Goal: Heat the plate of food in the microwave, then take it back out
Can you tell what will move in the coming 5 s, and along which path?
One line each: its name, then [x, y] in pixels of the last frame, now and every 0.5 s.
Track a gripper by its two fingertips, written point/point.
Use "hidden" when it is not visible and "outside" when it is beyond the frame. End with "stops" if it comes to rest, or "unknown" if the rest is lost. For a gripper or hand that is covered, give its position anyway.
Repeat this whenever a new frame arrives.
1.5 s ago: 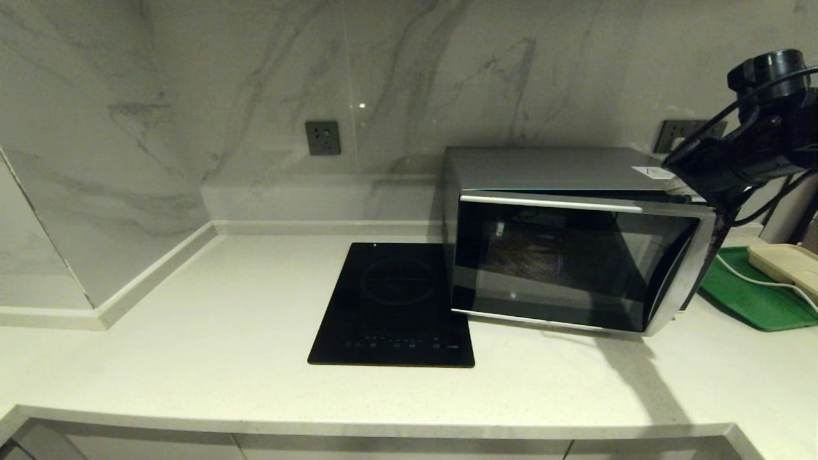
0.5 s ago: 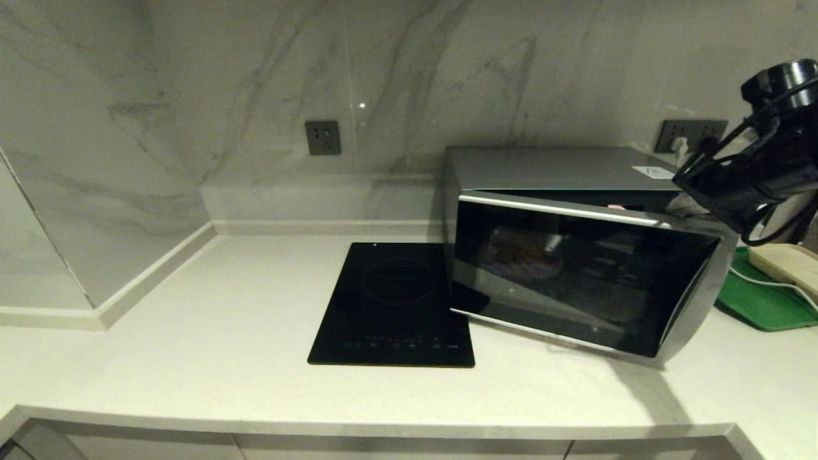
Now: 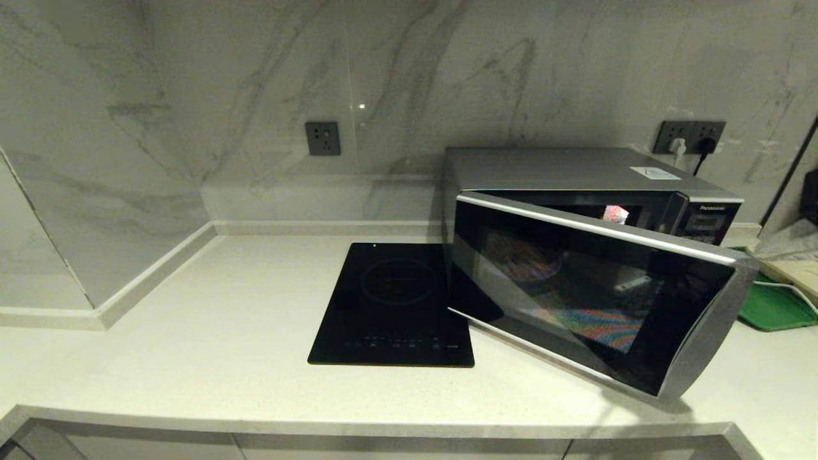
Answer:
silver-framed microwave door: [580, 289] [577, 300] [573, 311] [567, 323] [530, 330] [492, 338] [483, 342] [510, 342] [523, 342] stops
robot's right gripper: [759, 251]/[761, 252] [764, 239]/[766, 240] [734, 273]/[736, 274] [696, 307]/[697, 307] [682, 352]/[684, 351] [682, 329]/[684, 329] [663, 319]/[664, 320] [622, 311]/[624, 312] [617, 298]/[618, 299] [619, 269]/[640, 294] [601, 259]/[631, 289]

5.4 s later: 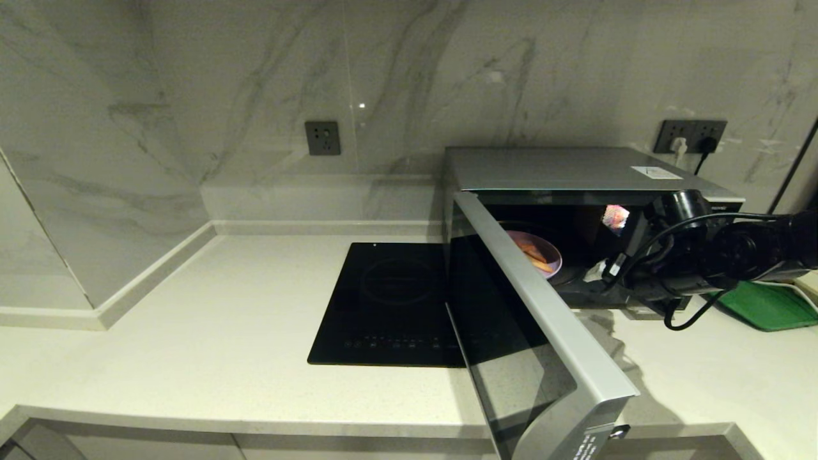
robot's right gripper: [589, 276]/[630, 301] [556, 277]/[600, 298] [548, 273]/[587, 298] [549, 272]/[585, 299] [549, 274]/[585, 301] [553, 272]/[589, 299] [559, 273]/[596, 301] [563, 272]/[600, 300] [564, 276]/[603, 302] [559, 268]/[598, 293] [565, 267]/[603, 297]

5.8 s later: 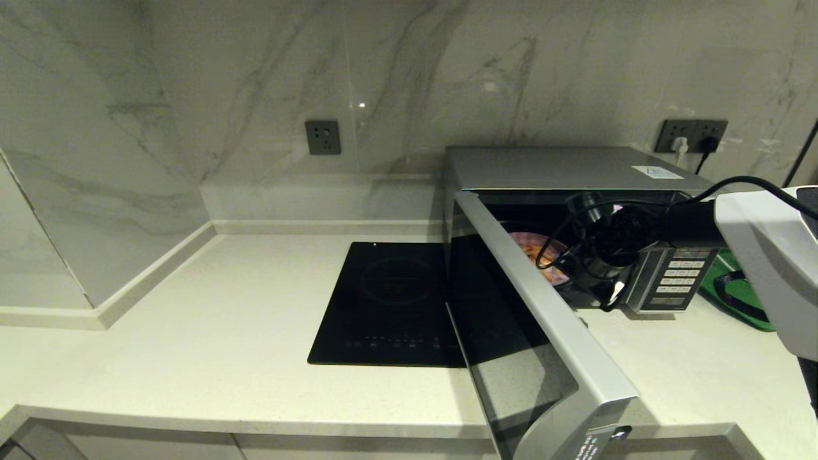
purple plate of fries: [530, 259] [530, 259] [531, 261] [533, 264] [538, 267] [535, 260] [539, 256] [543, 252] [554, 253] [592, 277] [663, 315]
robot's right gripper: [561, 268]/[598, 298] [562, 275]/[599, 304] [563, 278]/[599, 305] [576, 287]/[585, 294] [581, 289]/[582, 290] [577, 273]/[578, 274] [576, 269]/[577, 269] [582, 265]/[583, 266] [600, 267]/[601, 268] [638, 286]/[639, 287] [744, 357]/[746, 359]

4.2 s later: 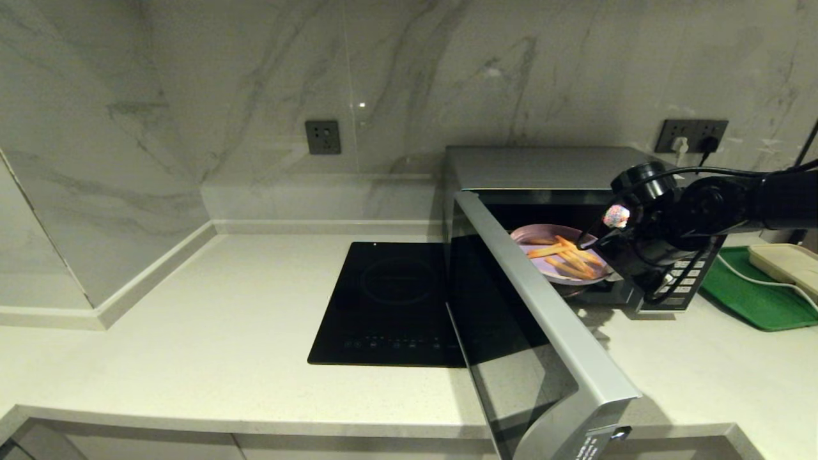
purple plate of fries: [560, 254] [613, 292] [703, 331] [759, 341] [794, 361] [809, 377] [815, 390] stops
robot's right gripper: [611, 272]/[612, 273] [670, 309]/[672, 311] [785, 375]/[786, 377] outside outside outside outside outside outside outside outside

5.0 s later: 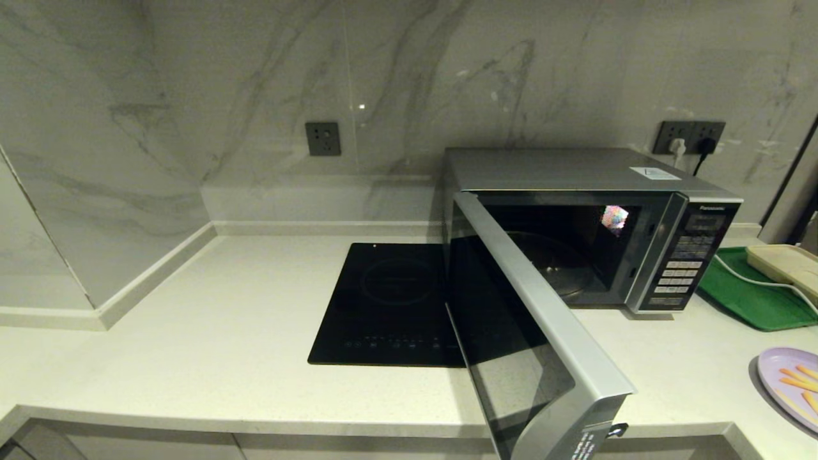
silver-framed microwave door: [525, 342] [525, 342] [525, 342] [525, 342] [525, 342] [525, 342] [528, 341] [547, 327] [566, 313] [578, 296] [575, 275]
robot's right gripper: outside outside outside outside [606, 262]/[607, 262] [509, 298]/[511, 297] [507, 321]/[509, 320] [540, 337]/[542, 337] [603, 295]/[605, 295] [639, 260]/[641, 261] [667, 257]/[669, 258]

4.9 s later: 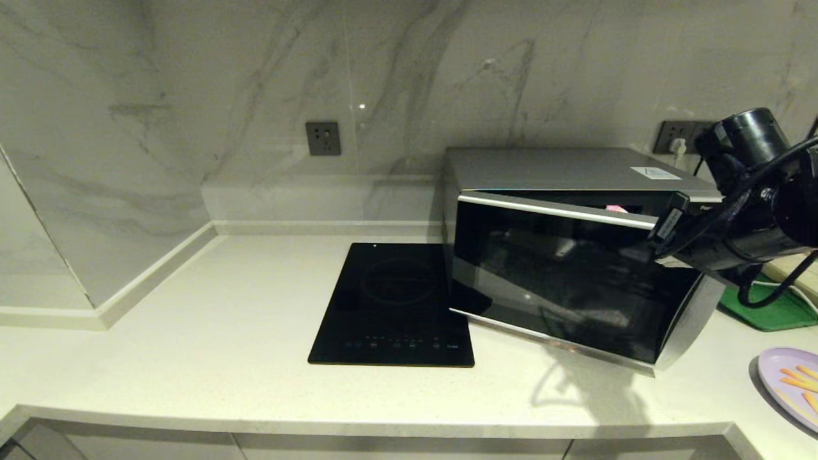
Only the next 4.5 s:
silver-framed microwave door: [575, 276] [571, 269] [567, 262] [564, 256] stops
robot's right gripper: [665, 257]/[667, 258] [667, 246]/[669, 247] [658, 221]/[659, 222] [652, 216]/[654, 217] [649, 204]/[651, 204] [644, 233]/[645, 233] [585, 233]/[586, 234] [536, 223]/[537, 223] [543, 221]/[545, 222] [491, 203]/[493, 203]

